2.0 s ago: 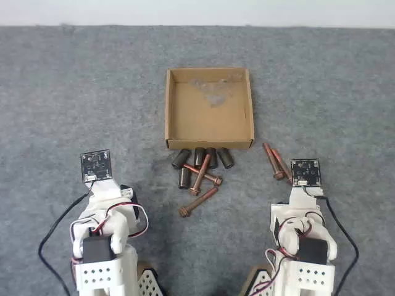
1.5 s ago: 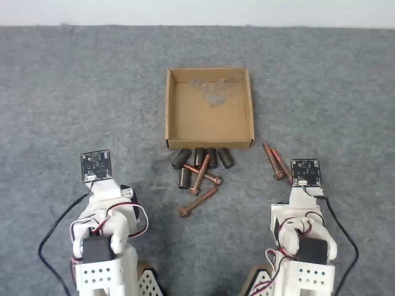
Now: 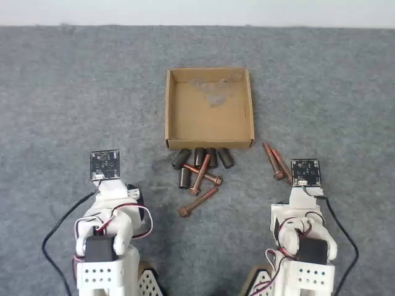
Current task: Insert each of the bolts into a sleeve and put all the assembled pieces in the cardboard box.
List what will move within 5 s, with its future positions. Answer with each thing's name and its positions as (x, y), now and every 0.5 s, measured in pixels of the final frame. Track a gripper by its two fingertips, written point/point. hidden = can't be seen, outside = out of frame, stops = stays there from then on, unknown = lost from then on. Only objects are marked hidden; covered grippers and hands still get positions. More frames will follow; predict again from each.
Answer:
left gripper: (120, 186)/(129, 185) (113, 181)/(122, 179) (109, 169)/(118, 168) (105, 158)/(115, 157) (103, 149)/(113, 147) (111, 157)/(121, 153) (113, 158)/(122, 154) (111, 156)/(121, 153) (111, 155)/(120, 151) (109, 152)/(118, 149) (105, 152)/(115, 149)
right gripper: (282, 204)/(289, 204) (282, 204)/(289, 204) (282, 204)/(289, 204) (282, 204)/(289, 204) (282, 204)/(289, 204) (282, 203)/(289, 203) (277, 192)/(284, 191) (259, 168)/(266, 167) (247, 166)/(255, 163) (236, 162)/(245, 158) (227, 157)/(239, 152)

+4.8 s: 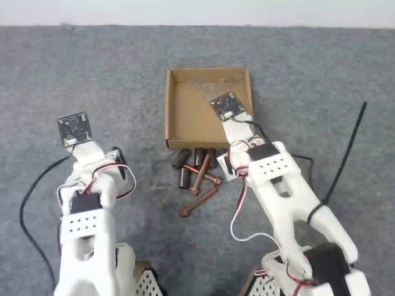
left gripper: (106, 150)/(115, 147) (104, 155)/(114, 152) (104, 155)/(114, 152) (104, 155)/(114, 152) (104, 155)/(114, 152) (108, 159)/(119, 156) (113, 163)/(124, 160) (138, 178)/(148, 180) (179, 201)/(186, 210) (181, 200)/(187, 209) (183, 200)/(189, 209)
right gripper: (230, 157)/(240, 153) (224, 157)/(238, 152) (219, 159)/(235, 151) (218, 160)/(233, 152) (220, 160)/(231, 155) (253, 164)/(265, 160) (286, 167)/(298, 166) (298, 167)/(311, 167) stops

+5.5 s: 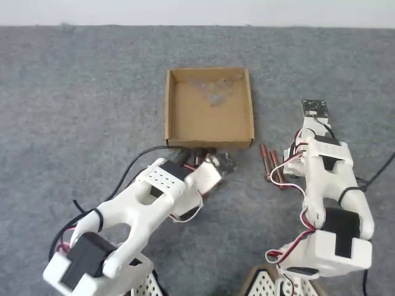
copper bolt: (191, 203) hidden hidden hidden (155, 174) (151, 166) (149, 161) (149, 160) (149, 160) (147, 159) (145, 165)
left gripper: (185, 199)/(190, 208) (181, 190)/(186, 198) (177, 181)/(182, 188) (168, 174)/(172, 181) (152, 171)/(154, 179) (140, 162)/(144, 162) (137, 157)/(143, 151) (137, 156)/(143, 150) (137, 155)/(143, 150) (136, 153)/(142, 148) (136, 156)/(143, 153)

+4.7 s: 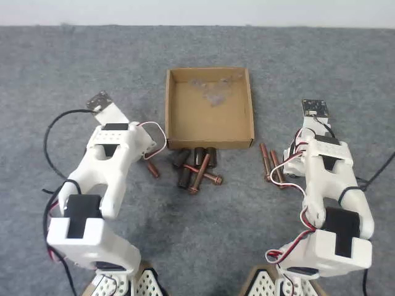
copper bolt: (145, 159) (146, 171) (146, 168) stops
left gripper: (135, 152)/(142, 148) (137, 160)/(145, 157) (137, 156)/(144, 154) (137, 155)/(144, 153) stops
right gripper: (298, 164)/(310, 164) (298, 163)/(310, 163) (295, 139)/(307, 139) (276, 134)/(286, 134) (254, 132)/(262, 131) (233, 130)/(238, 129) (238, 134)/(244, 133) (250, 152)/(256, 150) (257, 181)/(264, 179) (266, 209)/(274, 207) (264, 213)/(277, 210)

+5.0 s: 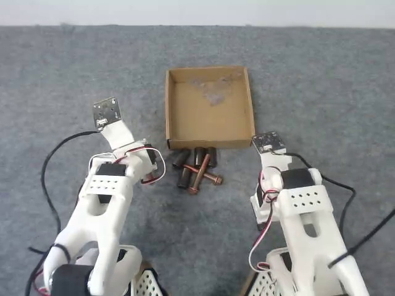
right gripper: (265, 213)/(278, 210) (258, 218)/(274, 213) (256, 221)/(273, 216) (257, 224)/(272, 219) (258, 223)/(270, 218) (252, 195)/(265, 191) (252, 194)/(264, 190) (252, 200)/(264, 196) (251, 206)/(263, 202) (249, 208)/(260, 202) (242, 185)/(254, 180)

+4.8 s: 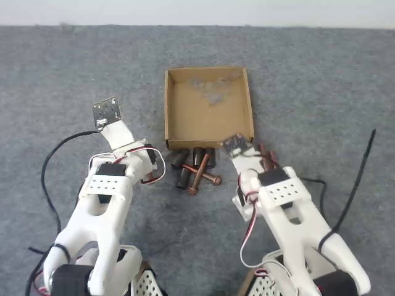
dark metal sleeve: hidden hidden (222, 118) (219, 108) (217, 115) (220, 141) (211, 149) (202, 157) (193, 165) (187, 163) (181, 162)
copper bolt: (146, 165) (146, 165) (146, 165) (146, 165) (146, 165) (146, 165) (147, 151) (149, 136) (151, 121) (157, 128) (162, 133)
left gripper: (137, 153)/(144, 150) (137, 153)/(144, 150) (137, 153)/(144, 150) (137, 153)/(144, 150) (137, 153)/(144, 150) (137, 153)/(144, 150) (137, 139)/(146, 136) (138, 125)/(147, 121) (138, 110)/(149, 106) (144, 119)/(155, 114) (149, 125)/(160, 120)
right gripper: (249, 203)/(260, 198) (232, 158)/(245, 152) (215, 118)/(229, 113) (212, 107)/(225, 102) (209, 114)/(223, 109) (214, 141)/(226, 136) (205, 150)/(218, 144) (196, 158)/(209, 151) (187, 167)/(200, 158) (180, 166)/(192, 156) (174, 165)/(186, 154)

